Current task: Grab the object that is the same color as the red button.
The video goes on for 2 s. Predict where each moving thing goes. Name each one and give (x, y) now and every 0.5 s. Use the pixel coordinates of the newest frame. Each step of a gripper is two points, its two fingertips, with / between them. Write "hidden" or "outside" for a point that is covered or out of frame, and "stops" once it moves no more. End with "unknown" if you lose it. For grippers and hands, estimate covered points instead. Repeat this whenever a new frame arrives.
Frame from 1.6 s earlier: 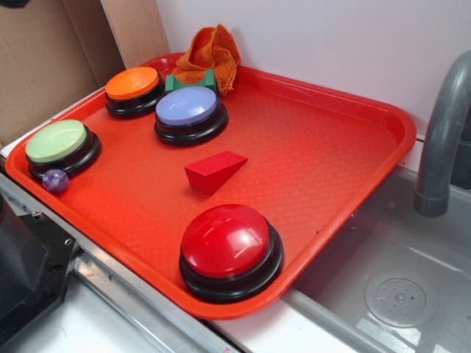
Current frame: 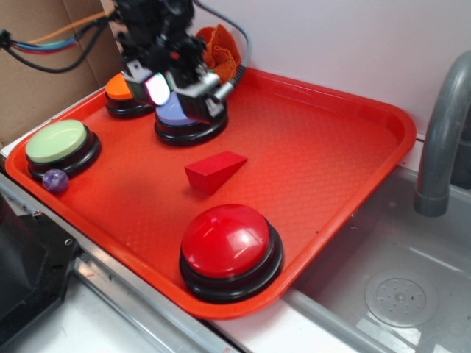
red triangular block: (213, 171) (209, 166) (190, 142) (170, 117) (150, 93)
robot's right gripper: (167, 104)/(211, 113) (189, 149)/(235, 162) (202, 176)/(242, 189) (195, 178)/(227, 191) (146, 97)/(173, 113)

